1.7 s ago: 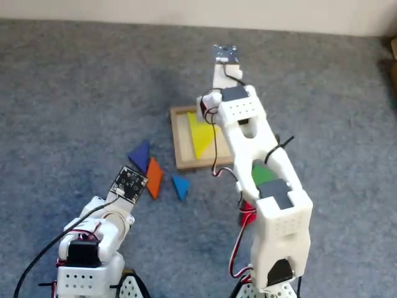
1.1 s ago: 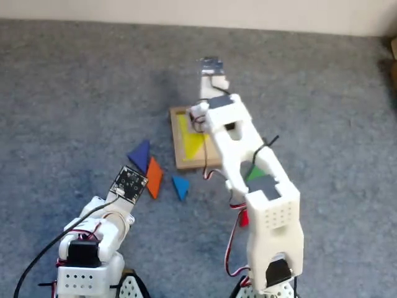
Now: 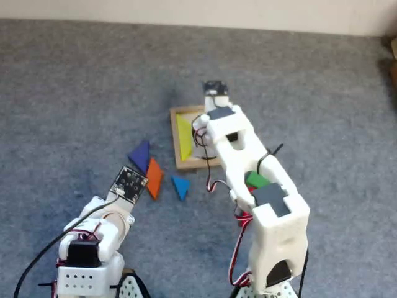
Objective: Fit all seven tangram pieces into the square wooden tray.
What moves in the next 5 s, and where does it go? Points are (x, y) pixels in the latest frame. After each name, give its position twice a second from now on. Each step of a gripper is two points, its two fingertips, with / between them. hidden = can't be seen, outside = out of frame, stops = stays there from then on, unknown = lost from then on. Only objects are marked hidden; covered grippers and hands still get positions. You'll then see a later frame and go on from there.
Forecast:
square wooden tray: (207, 136) (212, 156) (215, 170) (216, 173) stops
large yellow triangle: (188, 137) (193, 157) (197, 171) stops
large red triangle: (255, 210) (257, 213) (259, 216) (261, 219) (261, 219) (266, 221) (279, 222) stops
small light blue triangle: (181, 186) (179, 199) (177, 209) stops
right gripper: (212, 156)/(219, 156) (213, 179)/(221, 178) (218, 192)/(226, 191) (241, 195)/(248, 195) (252, 205)/(259, 206) (253, 216)/(261, 218) (269, 220)/(279, 223) (269, 207)/(285, 217) (267, 207)/(286, 219) stops

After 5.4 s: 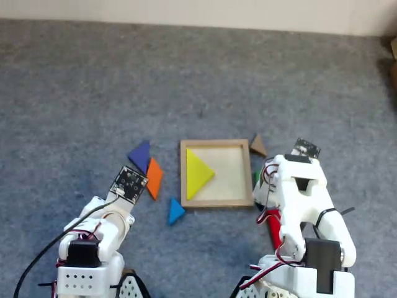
large red triangle: (281, 222) (281, 222) (281, 222) (281, 222) (282, 207) (265, 172) (240, 158) (233, 165) (234, 170) (233, 171) (231, 168)
right gripper: (266, 210)/(290, 220) (267, 211)/(290, 221) (268, 211)/(289, 221) (270, 211)/(289, 220) (271, 200)/(290, 206) (254, 174)/(272, 170) (231, 164)/(245, 150) (226, 169)/(233, 151) (228, 172)/(239, 156) (231, 178)/(245, 164) (227, 174)/(241, 161)

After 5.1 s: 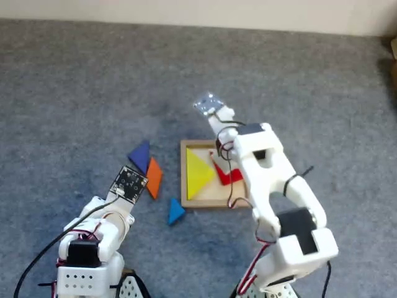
large red triangle: (230, 167) (225, 161) (226, 162) (224, 161) (222, 160) (221, 161) (221, 160) (216, 156) (213, 154) stops
right gripper: (226, 173)/(240, 160) (212, 166)/(226, 153) (213, 160)/(225, 148) (211, 161)/(223, 149) (209, 161)/(220, 150) (212, 163)/(223, 153) (227, 172)/(238, 166) (225, 175)/(236, 170) (218, 173)/(228, 168) (236, 172)/(245, 169) (259, 176)/(269, 174)

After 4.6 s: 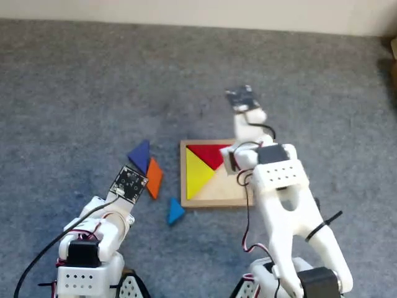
green square: hidden (265, 181) (265, 181) (265, 181) (266, 182) (266, 180) (266, 174) (260, 172) (244, 175) (231, 176) (224, 173)
right gripper: (241, 172)/(250, 169) (263, 177)/(274, 176) (273, 183)/(293, 184) (254, 183)/(279, 182) (255, 184)/(278, 183) (256, 182)/(277, 181) (256, 176)/(277, 174) (250, 175)/(270, 171) (236, 179)/(253, 170) (224, 181)/(239, 168) (216, 179)/(231, 166)

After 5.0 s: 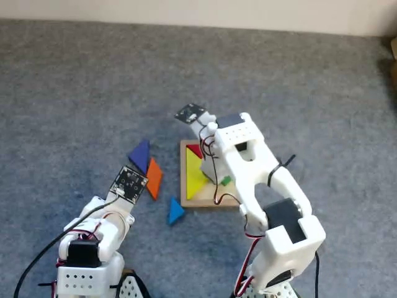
small brown triangle: hidden hidden hidden hidden (259, 146) (259, 146) hidden hidden hidden hidden (238, 149)
right gripper: (216, 179)/(231, 166) (216, 181)/(236, 165) (233, 154)/(252, 141) (243, 144)/(265, 138) (249, 143)/(272, 141) (250, 150)/(271, 144) (251, 155)/(269, 142) (251, 155)/(268, 142) (254, 155)/(267, 143) (248, 157)/(261, 146) (235, 154)/(250, 146)

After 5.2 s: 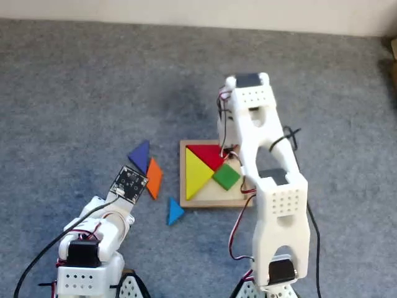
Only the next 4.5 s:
small brown triangle: (238, 149) (237, 157) (238, 155) hidden hidden (237, 158) (237, 158) hidden (238, 157) (238, 157)
right gripper: (230, 153)/(245, 147) (229, 162)/(244, 154) (230, 159)/(245, 152) (226, 174)/(241, 168) (227, 173)/(242, 167) (235, 162)/(250, 157) (227, 163)/(243, 159) (202, 176)/(218, 174) (174, 206)/(193, 205) (166, 215)/(187, 214)

